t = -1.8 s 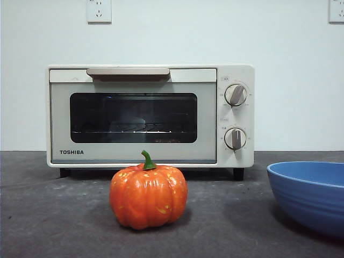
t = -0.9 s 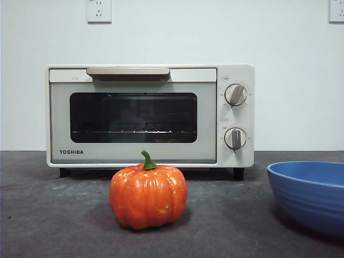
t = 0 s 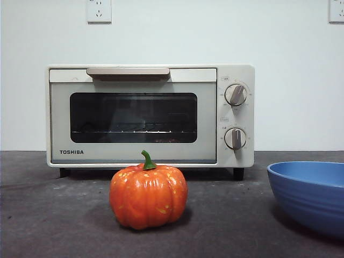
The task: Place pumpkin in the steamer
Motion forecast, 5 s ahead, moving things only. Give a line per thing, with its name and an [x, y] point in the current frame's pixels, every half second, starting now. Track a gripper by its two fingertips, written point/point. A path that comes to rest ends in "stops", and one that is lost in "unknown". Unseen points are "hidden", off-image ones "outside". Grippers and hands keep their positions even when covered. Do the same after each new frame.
orange pumpkin: [148, 195] [148, 195] [148, 195] [148, 195] [148, 195] [148, 195] [148, 195] [148, 195] [152, 194] [156, 143] [258, 62]
right gripper: outside outside [336, 1]/[342, 4] outside [261, 0]/[270, 26] [204, 28]/[231, 56] [135, 98]/[182, 115] [115, 163]/[168, 159] [117, 195]/[172, 180] [123, 150]/[181, 136] [227, 67]/[283, 60]

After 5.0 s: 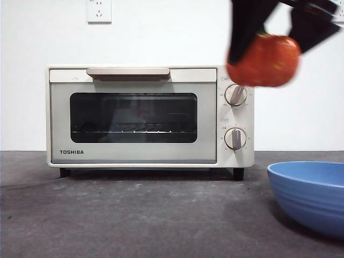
orange pumpkin: [263, 59] [312, 145] [325, 182] [326, 187] stops
toaster oven door: [133, 116] [133, 116] [133, 116] [133, 116] [133, 116] [133, 116] [133, 116] [132, 116] [129, 118] [124, 133] [120, 173]
left gripper: outside outside outside [13, 15]/[16, 10] [66, 15]/[69, 11] [107, 37]/[109, 34] [124, 63]/[127, 60] [133, 69]/[136, 66] [136, 80]/[140, 77] [130, 104]/[135, 100] [118, 99]/[124, 96]
right gripper: [231, 64]/[288, 58] [283, 152]/[334, 144] [291, 187]/[343, 179] [283, 130]/[339, 133] [286, 72]/[341, 83] [297, 54]/[343, 67] [300, 51]/[343, 64] [300, 51]/[343, 64] [300, 51]/[343, 64] [301, 52]/[343, 64] [307, 56]/[343, 68]

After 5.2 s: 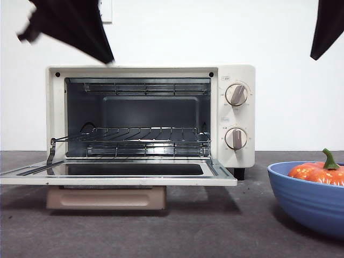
orange pumpkin: [326, 187] [326, 187] [326, 187] [321, 182] [280, 155] [197, 106] [150, 101] [144, 111] [147, 112] stops
blue bowl: [331, 199] [331, 199] [331, 199] [326, 194] [285, 164] [199, 113] [151, 107] [145, 117] [148, 117] stops
left gripper: [107, 63]/[113, 60] [29, 26]/[35, 21] [10, 15]/[16, 10] stops
right gripper: [314, 59]/[343, 70] [334, 67]/[343, 78] outside [343, 180]/[343, 182] [313, 155]/[315, 158] [239, 108]/[244, 111] [190, 102]/[196, 105] [180, 113]/[185, 117] [183, 103]/[191, 108] [185, 76]/[202, 81] outside

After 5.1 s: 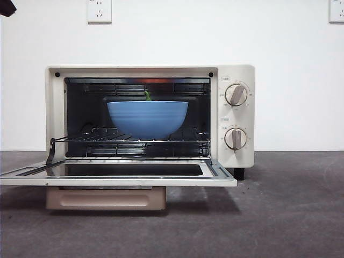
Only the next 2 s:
left gripper: [9, 16]/[15, 10] [9, 16]/[15, 10] [9, 16]/[15, 10] outside [2, 173]/[6, 168]
right gripper: outside [249, 6]/[265, 21] [246, 4]/[261, 20] [245, 1]/[259, 18] [245, 0]/[257, 17]

